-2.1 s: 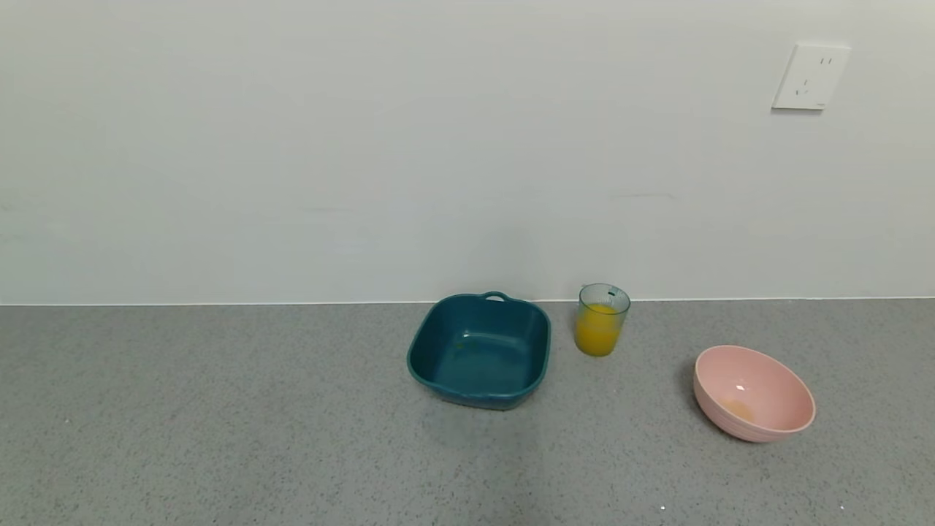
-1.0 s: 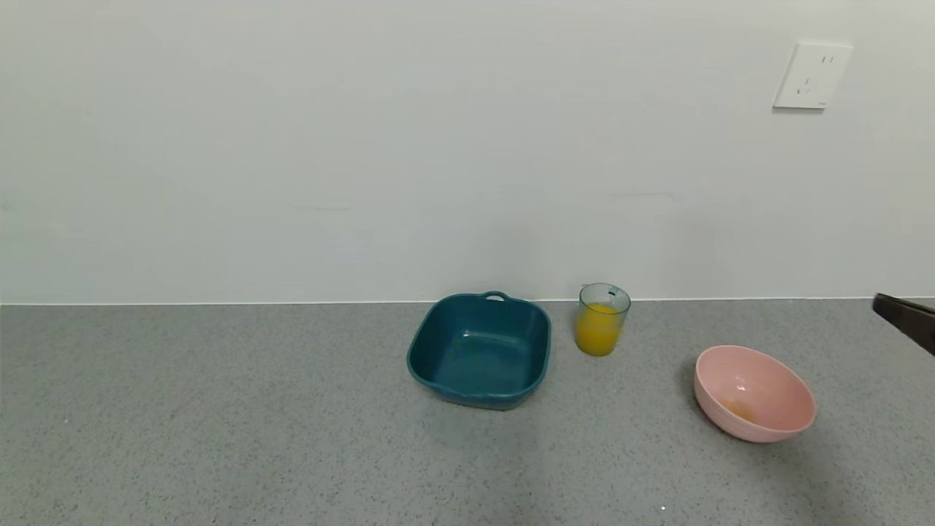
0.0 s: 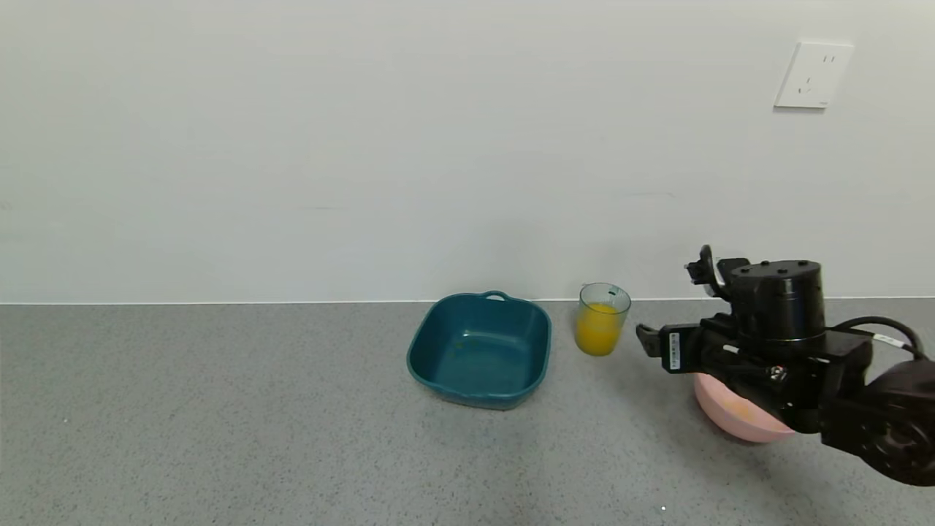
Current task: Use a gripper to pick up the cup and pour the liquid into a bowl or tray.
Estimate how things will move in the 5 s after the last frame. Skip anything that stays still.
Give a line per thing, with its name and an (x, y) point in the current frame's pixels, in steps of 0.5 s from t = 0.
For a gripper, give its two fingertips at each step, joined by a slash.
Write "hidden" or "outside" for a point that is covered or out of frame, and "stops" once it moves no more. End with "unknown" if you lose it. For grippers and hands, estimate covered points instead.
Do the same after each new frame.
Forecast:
robot's right gripper: (642, 330)/(711, 325) (606, 337)/(667, 334) (587, 335)/(643, 333) (580, 333)/(634, 333) (574, 334)/(626, 334) (571, 330)/(622, 328) (570, 322)/(621, 321) (572, 320)/(621, 319) (570, 318)/(619, 317) stops

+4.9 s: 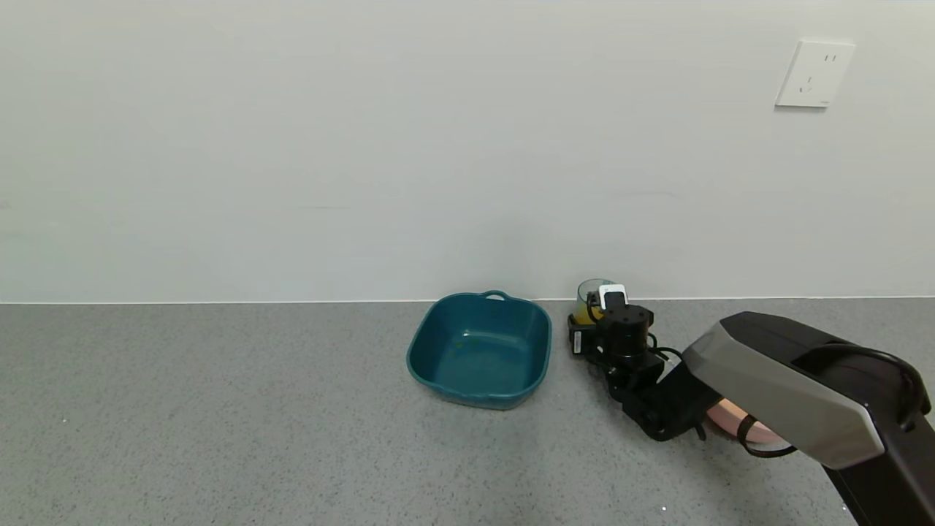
translucent cup: (598, 316) (598, 313) (602, 300) (606, 273) (600, 256) (583, 256) (566, 263) (549, 270) (538, 273) stops
robot's right gripper: (575, 316)/(614, 315) (576, 314)/(615, 313) (579, 302)/(620, 300) (586, 280)/(629, 275) (580, 263)/(626, 253) (560, 270)/(605, 255) (542, 279)/(586, 258) (532, 288)/(573, 264) (529, 298)/(567, 270) stops

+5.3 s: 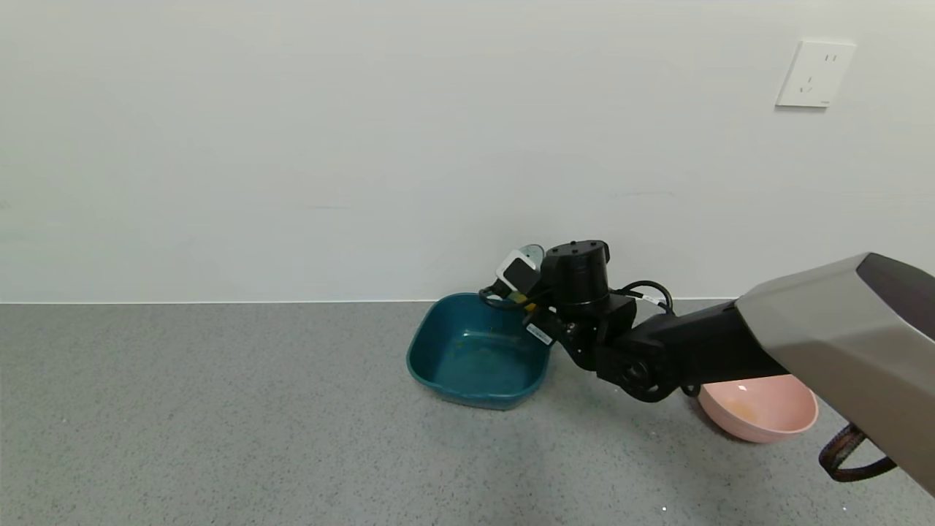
robot's right gripper: (533, 305)/(564, 270) (538, 307)/(563, 268) (541, 311)/(561, 270) (545, 310)/(561, 267) (549, 308)/(559, 264) (553, 311)/(557, 267) (559, 306)/(558, 261) (563, 300)/(555, 255) (562, 298)/(549, 255) (560, 300)/(545, 257) (558, 303)/(543, 260)

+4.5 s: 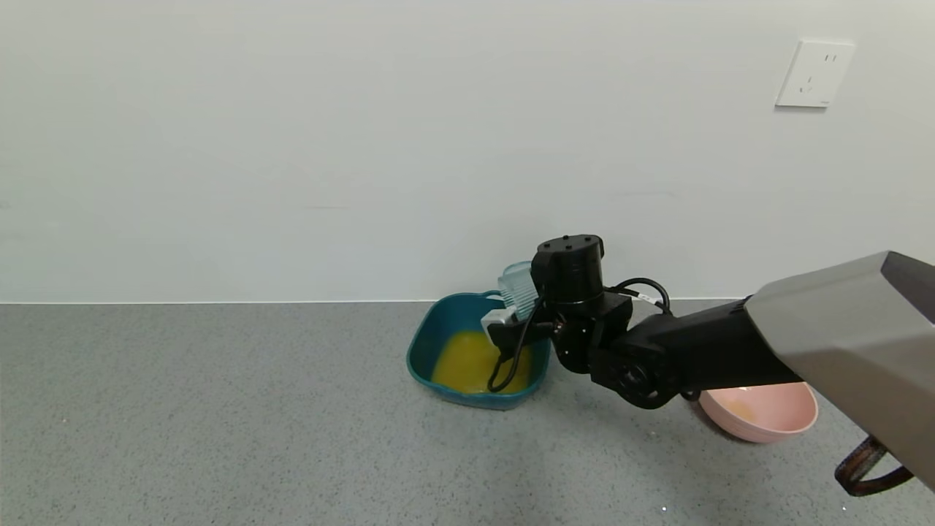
translucent cup: (533, 285) (530, 288) (530, 287) (532, 279) (550, 276) (569, 275) (588, 286) (606, 297) (614, 306) (613, 313) (611, 320)
robot's right gripper: (560, 300)/(545, 257) (558, 303)/(542, 260) (557, 300)/(542, 257) (551, 298)/(548, 252) (550, 303)/(568, 259) (560, 298)/(601, 268) (582, 287)/(633, 278) (590, 301)/(640, 302) (591, 317)/(638, 319) (596, 318)/(640, 322) (592, 323)/(633, 326)

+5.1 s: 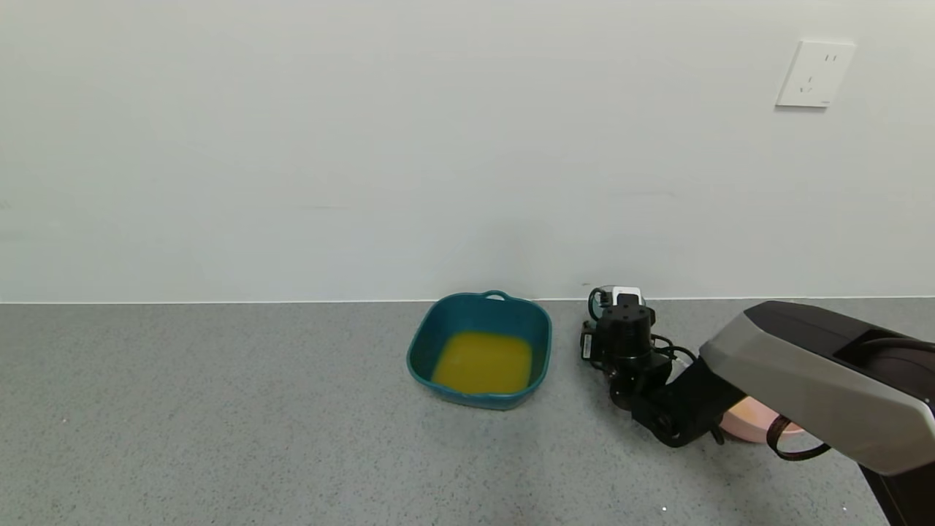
robot's right gripper: (591, 324)/(633, 327) (590, 324)/(631, 328) (588, 327)/(630, 330) (586, 329)/(628, 332) (583, 329)/(631, 332) (584, 330)/(637, 331) (594, 333)/(654, 332) (618, 331)/(691, 327) (697, 376)/(778, 348) (922, 453)/outside outside

